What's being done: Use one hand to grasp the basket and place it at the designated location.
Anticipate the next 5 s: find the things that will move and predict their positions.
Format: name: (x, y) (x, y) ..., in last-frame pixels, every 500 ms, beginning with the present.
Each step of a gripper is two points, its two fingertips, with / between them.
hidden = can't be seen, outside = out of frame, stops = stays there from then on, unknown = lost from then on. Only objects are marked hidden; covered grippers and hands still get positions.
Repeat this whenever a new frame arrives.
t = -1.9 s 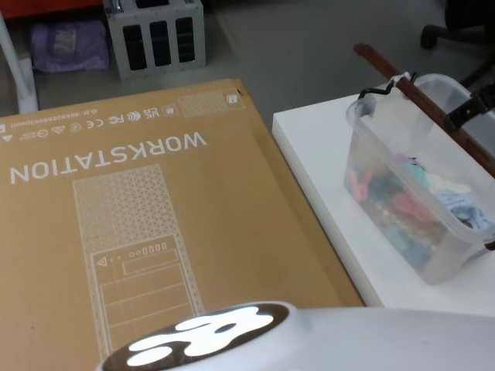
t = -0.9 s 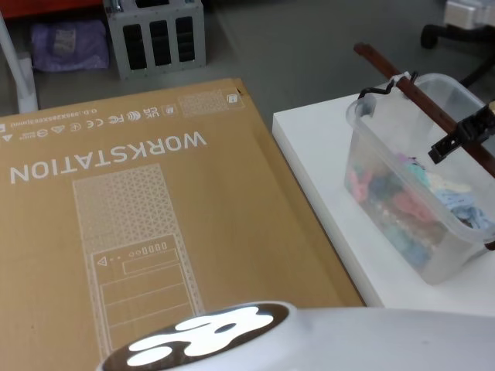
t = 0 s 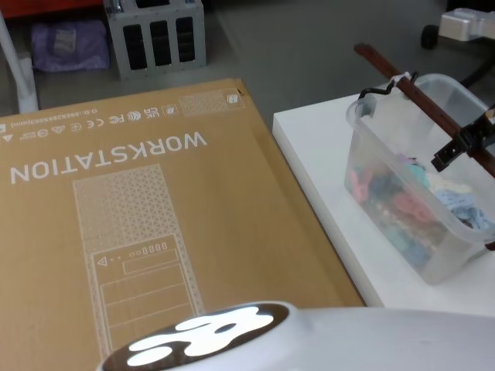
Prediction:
clear plastic basket with wooden handle: (428, 175) (428, 175) (430, 173) (431, 147) (433, 128) (429, 111) (394, 96) (351, 81) (311, 84) (278, 106) (247, 129)
black two-finger gripper: (438, 165)/(466, 142) (446, 160)/(459, 150) (452, 157)/(458, 152) (460, 135)/(466, 130) (465, 113)/(470, 108) (463, 94)/(469, 90) (419, 76)/(424, 71) (364, 58)/(368, 53) (321, 65)/(323, 60) (289, 87)/(291, 81) (261, 110)/(262, 104)

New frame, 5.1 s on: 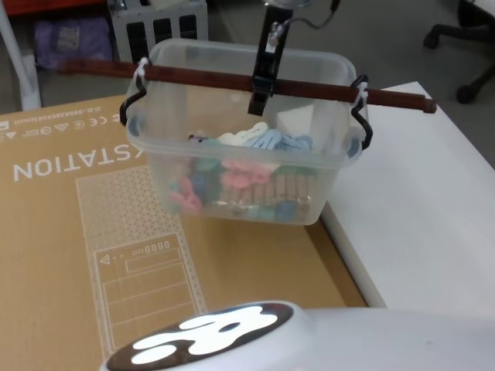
clear plastic basket with wooden handle: (243, 131) (216, 161) (208, 191) (205, 203) (203, 214) stops
black two-finger gripper: (255, 113)/(257, 107) (224, 144)/(224, 138) (214, 175)/(213, 168) (212, 190)/(212, 183) (211, 203)/(210, 196) (213, 212)/(207, 186) (216, 220)/(204, 172) (219, 215)/(206, 168) (223, 209)/(208, 165) (223, 196)/(207, 154) (225, 177)/(206, 131)

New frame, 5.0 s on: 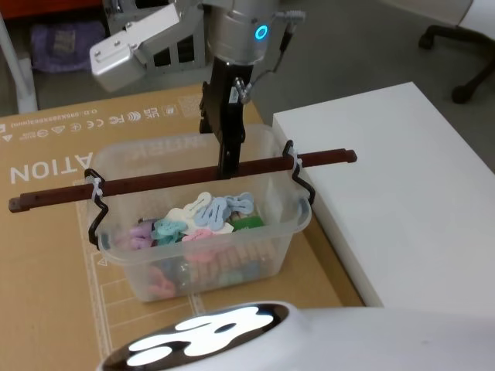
clear plastic basket with wooden handle: (203, 210) (203, 210) (204, 210) (205, 210) (206, 210) (207, 209) (207, 209) (207, 209) (207, 210) (207, 211) (216, 184)
black two-finger gripper: (225, 177)/(206, 131) (225, 169)/(207, 120) (223, 169)/(207, 119) (220, 182)/(205, 135) (217, 194)/(203, 151) (216, 204)/(202, 162) (215, 210)/(202, 166) (213, 209)/(204, 174) (210, 197)/(209, 189) (210, 196)/(209, 189) (220, 169)/(220, 162)

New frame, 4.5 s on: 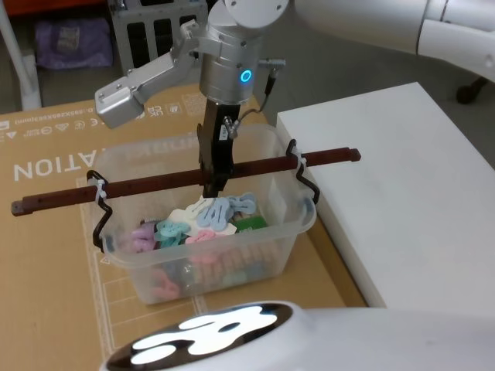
clear plastic basket with wooden handle: (207, 211) (216, 184) (225, 157) (263, 136) (322, 119) (381, 111) (402, 122) (428, 123) (427, 138) (427, 154) (427, 153)
black two-finger gripper: (210, 196)/(209, 189) (220, 169)/(220, 162) (230, 142)/(231, 134) (268, 119)/(270, 112) (325, 100)/(328, 94) (379, 90)/(383, 84) (416, 97)/(421, 91) (446, 98)/(452, 94) (444, 113)/(450, 108) (442, 128)/(449, 123) (439, 134)/(453, 122)

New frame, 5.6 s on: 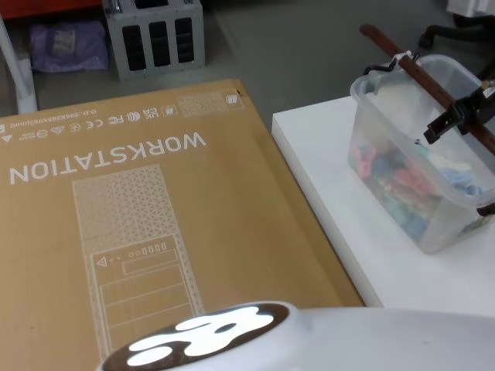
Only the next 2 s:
black two-finger gripper: (428, 138)/(465, 111) (428, 136)/(468, 107) (440, 118)/(479, 90) (454, 86)/(491, 61) (454, 89)/(491, 63)

